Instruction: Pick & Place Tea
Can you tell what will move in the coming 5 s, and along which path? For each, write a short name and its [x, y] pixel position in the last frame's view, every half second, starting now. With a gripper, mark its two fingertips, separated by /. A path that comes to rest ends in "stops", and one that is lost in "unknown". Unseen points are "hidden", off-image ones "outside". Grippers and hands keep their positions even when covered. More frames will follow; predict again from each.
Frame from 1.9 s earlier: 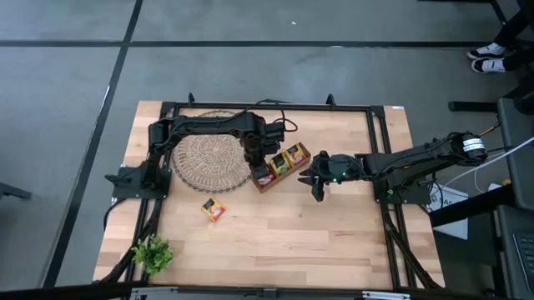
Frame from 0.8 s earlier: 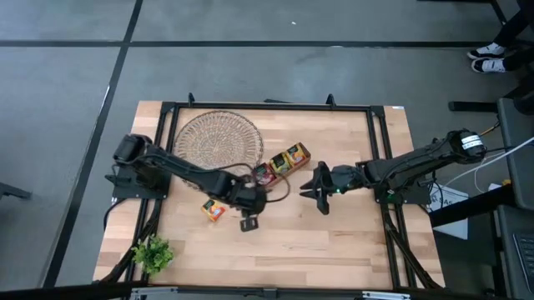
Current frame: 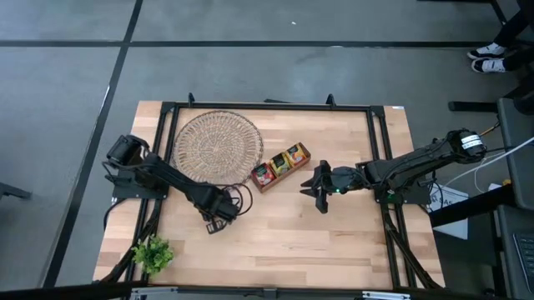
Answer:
orange tea packet: hidden [251, 223] [277, 224] [277, 224] [278, 226] [278, 227] [279, 227] [280, 228] [283, 223] [292, 184] [296, 156]
robot's left gripper: [210, 210]/[211, 212] [244, 223]/[244, 223] [279, 211]/[279, 211] [270, 226]/[270, 226] [273, 231]/[273, 231] [271, 233]/[271, 233] [271, 232]/[271, 232] [272, 231]/[272, 231] [272, 232]/[272, 232] [272, 229]/[272, 232] [275, 223]/[274, 224]
robot's right gripper: [300, 192]/[301, 186] [300, 192]/[301, 186] [301, 201]/[301, 196] [292, 221]/[292, 219] [289, 220]/[290, 218] [290, 219]/[291, 217] [287, 223]/[290, 216] [282, 228]/[283, 225] [286, 227]/[286, 227] [296, 195]/[296, 195] [303, 161]/[303, 161]

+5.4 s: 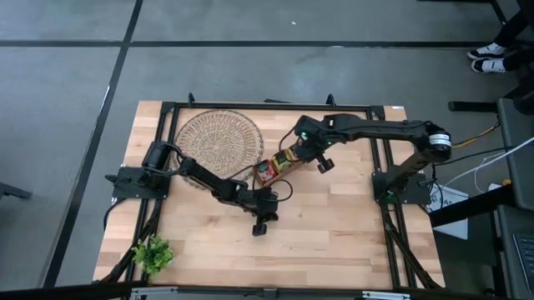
orange tea packet: [295, 152] [291, 144] [292, 141] [292, 137] [291, 138] hidden hidden hidden hidden [294, 138] [294, 138]
robot's left gripper: [276, 216]/[276, 218] [275, 214]/[275, 215] [275, 212]/[275, 213] [272, 204]/[272, 205] [266, 200]/[266, 200] [264, 200]/[264, 200] [260, 194]/[260, 194] stops
robot's right gripper: [305, 156]/[305, 155] [307, 149]/[307, 149] [308, 144]/[308, 144] [302, 139]/[302, 139] [303, 144]/[303, 144] [293, 139]/[290, 135] [295, 142]/[291, 132] [304, 161]/[303, 154] [318, 186]/[315, 178] [335, 203]/[330, 195] [334, 195]/[330, 186]

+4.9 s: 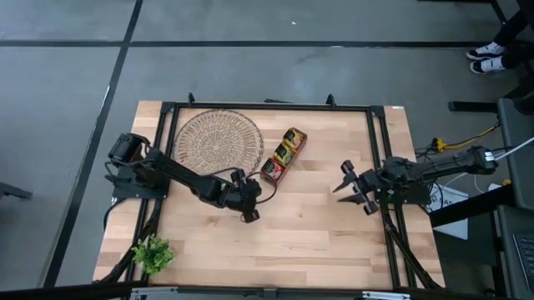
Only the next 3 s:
robot's left gripper: [260, 194]/[260, 194] [253, 192]/[253, 193] [250, 196]/[250, 197] [239, 198]/[239, 199] [224, 186]/[224, 186] [218, 183]/[218, 183] [212, 179]/[212, 179]
robot's right gripper: [338, 202]/[333, 194] [331, 191]/[329, 183] stops

